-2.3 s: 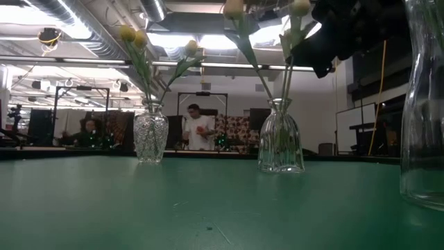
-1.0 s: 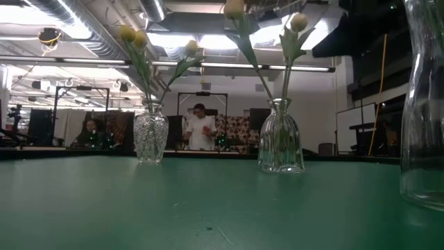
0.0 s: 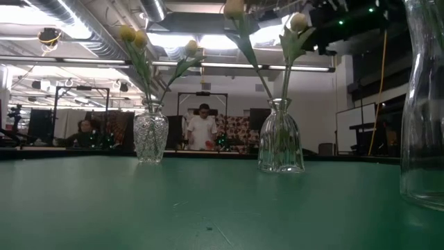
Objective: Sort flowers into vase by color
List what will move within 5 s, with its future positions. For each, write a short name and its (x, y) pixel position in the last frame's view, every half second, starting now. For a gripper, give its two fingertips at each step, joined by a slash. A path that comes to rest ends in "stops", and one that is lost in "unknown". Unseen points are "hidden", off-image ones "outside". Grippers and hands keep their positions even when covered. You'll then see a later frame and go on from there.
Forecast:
pale peach tulip: (290, 64) (289, 64) (288, 64) (288, 64) (288, 64) (290, 62) (293, 58) (299, 58) (305, 59) stops
robot's right gripper: (283, 44)/(283, 44) (282, 27)/(282, 27) (284, 26)/(284, 26) (281, 26)/(281, 26) (280, 12)/(280, 12) (272, 30)/(272, 30) (282, 15)/(282, 15) (279, 18)/(279, 18) outside outside outside

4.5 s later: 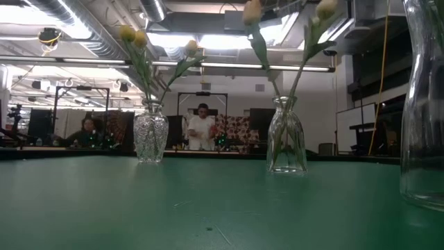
robot's right gripper: outside outside outside outside outside outside outside (397, 10)/(395, 11) (395, 17)/(393, 18) (383, 42)/(381, 44) (379, 45)/(378, 45)

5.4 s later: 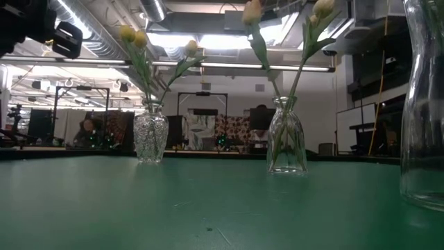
robot's left gripper: outside (72, 0)/outside (91, 10)/outside (96, 18)/(87, 9) stops

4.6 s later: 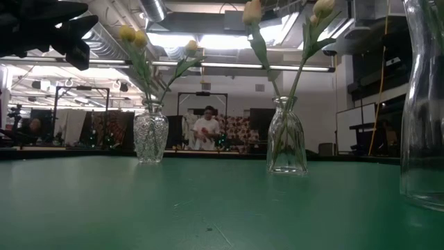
robot's left gripper: (96, 18)/(87, 8) (96, 18)/(87, 8) (96, 18)/(87, 8) (96, 18)/(87, 8) (96, 18)/(87, 8) (98, 19)/(89, 11) (99, 25)/(91, 17) stops

